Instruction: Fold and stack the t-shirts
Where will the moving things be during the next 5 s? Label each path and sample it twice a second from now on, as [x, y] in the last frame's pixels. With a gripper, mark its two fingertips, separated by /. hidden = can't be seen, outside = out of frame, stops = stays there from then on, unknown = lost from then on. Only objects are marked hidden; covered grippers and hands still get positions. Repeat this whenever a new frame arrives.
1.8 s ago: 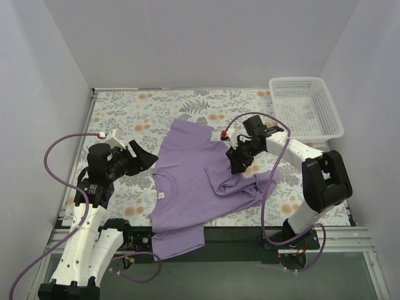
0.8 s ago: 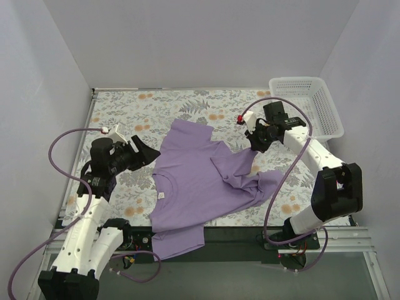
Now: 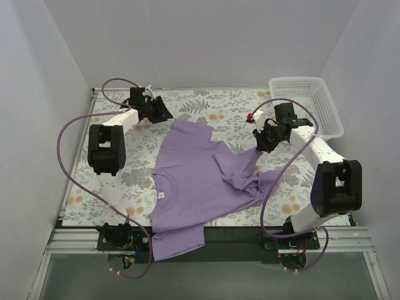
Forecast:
purple t-shirt: [199, 184] [199, 184] [199, 184] [199, 184] [197, 140] [205, 98] [214, 144] [206, 174] [199, 170] [193, 155] [179, 116]
robot's left gripper: [167, 120]/[173, 117] [175, 119]/[181, 117] [178, 119]/[183, 117] [179, 120]/[181, 120] [144, 79]/[146, 79] [76, 35]/[78, 35] outside [128, 89]/[130, 89] [124, 104]/[125, 104] [124, 100]/[125, 100] [78, 62]/[80, 61]
robot's right gripper: [257, 149]/[257, 149] [255, 150]/[255, 150] [256, 149]/[256, 149] [257, 149]/[257, 149] [269, 105]/[269, 105] [349, 20]/[349, 20] outside [272, 88]/[272, 88] [249, 108]/[249, 108] [246, 99]/[246, 99] [287, 51]/[287, 51]

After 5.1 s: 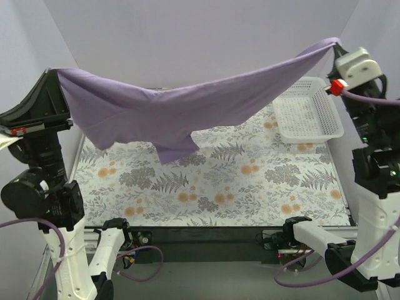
purple t-shirt: [176, 105] [207, 137] [202, 174] [198, 164] [197, 159] stops
robot's left gripper: [49, 66]/[50, 66] [35, 64]/[37, 64] [122, 105]/[123, 105] [122, 112]/[123, 111] [123, 106]/[124, 105] [125, 105]/[126, 104] [126, 105]/[127, 104] [128, 106]/[128, 105] [129, 107]/[129, 107] [129, 105]/[129, 104] [128, 103]/[129, 102]
robot's right gripper: [333, 41]/[333, 41] [332, 36]/[332, 36] [251, 98]/[251, 98] [240, 102]/[240, 102] [243, 92]/[243, 92] [242, 92]/[242, 92] stops

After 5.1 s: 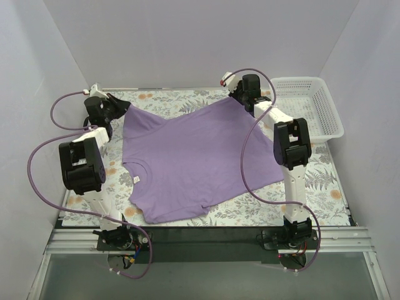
purple t-shirt: [196, 157] [197, 159] [197, 171] stops
robot's left gripper: [128, 103]/[129, 102] [130, 103]/[131, 102] [135, 121]/[135, 121] [137, 131]/[138, 130] [138, 133]/[139, 133] stops
robot's right gripper: [240, 93]/[240, 93] [242, 98]/[242, 98] [238, 124]/[238, 124] [219, 172]/[218, 163] [224, 161]/[221, 148] [217, 169]/[210, 159] [215, 169]/[212, 164] [215, 165]/[215, 165] [216, 164]/[216, 163] [219, 170]/[213, 161] [212, 173]/[206, 164]

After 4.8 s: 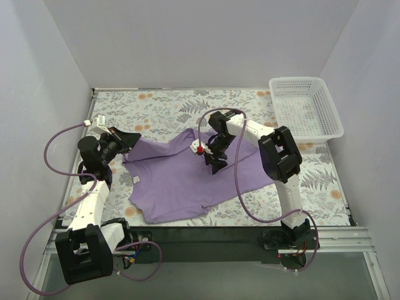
purple t-shirt: [197, 172] [197, 172] [197, 172] [197, 172] [197, 172] [194, 132] [222, 93] [216, 156] [204, 177] [203, 171] [204, 165]
robot's left gripper: [139, 134]/[140, 133] [139, 134]/[140, 133] [139, 134]/[140, 134] [139, 134]/[140, 134] [139, 133]/[140, 133] [114, 68]/[115, 68] [52, 31]/[54, 32] [69, 38]/[71, 38] [137, 112]/[137, 111] [136, 103]/[137, 103] [139, 98]/[140, 97]
robot's right gripper: [213, 174]/[207, 166] [212, 174]/[207, 167] [215, 176]/[211, 171] [215, 174]/[213, 171] [215, 167]/[215, 167] [252, 64]/[252, 64] outside [315, 18]/[315, 18] [247, 104]/[247, 104] [242, 96]/[242, 96] [249, 89]/[249, 89]

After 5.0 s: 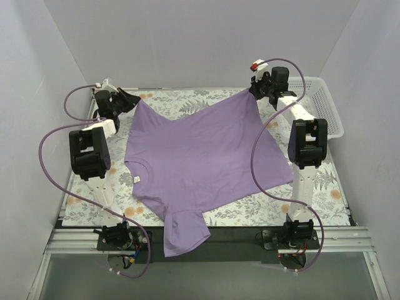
purple t-shirt: [204, 164] [204, 167] [205, 169] [206, 171] [206, 172] stops
robot's left gripper: [139, 98]/[140, 97] [140, 100]/[141, 100] [141, 110]/[142, 110] [141, 123]/[142, 123] [142, 128]/[143, 128] [146, 134]/[146, 134] [147, 137]/[148, 136] [148, 138]/[149, 138] [149, 142]/[150, 142] [151, 145]/[152, 145] [153, 149]/[154, 149]
robot's right gripper: [249, 90]/[249, 90] [246, 102]/[246, 102] [253, 101]/[253, 101] [257, 103]/[257, 103] [257, 104]/[257, 104] [257, 104]/[257, 104] [257, 104]/[257, 104] [257, 108]/[257, 108] [262, 111]/[263, 110] [260, 117]/[265, 110] [234, 125]/[237, 118]

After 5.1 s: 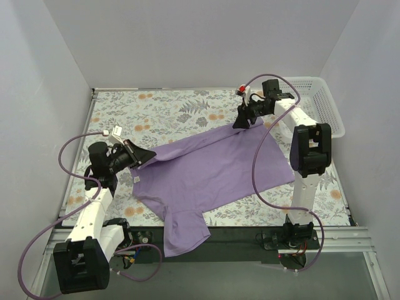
robot's left gripper: [155, 153]/[156, 152] [164, 168]/[167, 166] [158, 156]/[168, 149] [166, 165]/[176, 160] [163, 159]/[173, 155] [166, 162]/[172, 160] [170, 161]/[171, 161] [176, 166]/[177, 165] [183, 169]/[184, 168] [188, 172]/[189, 172] [187, 175]/[194, 172]
robot's right gripper: [232, 127]/[235, 121] [229, 133]/[232, 127] [231, 141]/[234, 135] [242, 149]/[245, 143] [245, 149]/[248, 144] [247, 148]/[249, 143] [247, 148]/[250, 143] [252, 146]/[255, 142] [255, 145]/[259, 141] stops

